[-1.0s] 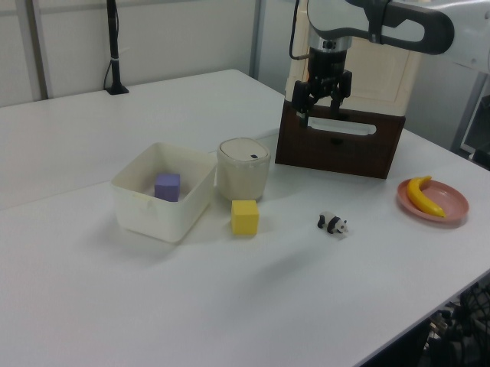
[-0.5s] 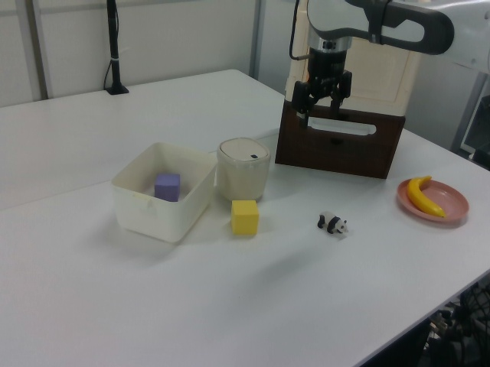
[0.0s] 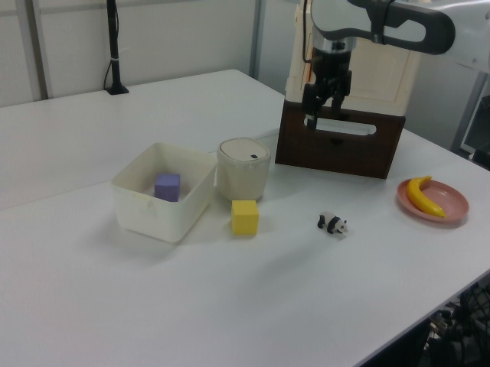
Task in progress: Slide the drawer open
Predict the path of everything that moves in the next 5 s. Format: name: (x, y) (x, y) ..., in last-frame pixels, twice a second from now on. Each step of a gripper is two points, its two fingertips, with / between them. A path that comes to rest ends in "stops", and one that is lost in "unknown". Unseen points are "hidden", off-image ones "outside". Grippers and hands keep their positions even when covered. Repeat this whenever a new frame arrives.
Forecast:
dark brown drawer with white handle: (341, 127) (341, 127) (341, 127) (341, 127) (341, 127) (341, 127) (341, 127) (341, 128) (341, 131) (341, 136) (341, 138)
gripper: (334, 116)/(312, 128) (342, 121)/(328, 135) (349, 121)/(341, 139) (339, 122)/(331, 140) (335, 124)/(329, 142) (336, 129)/(332, 142) (335, 129)/(332, 138) (334, 131)/(333, 134) (334, 134)/(333, 138) (333, 142)/(332, 145) (326, 134)/(323, 145)

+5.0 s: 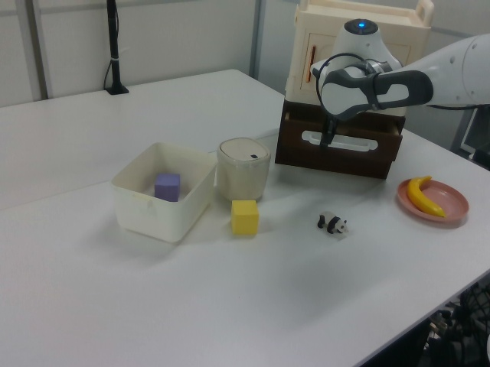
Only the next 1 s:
gripper: (326, 134)/(324, 145) (325, 133)/(312, 153) (328, 135)/(305, 149)

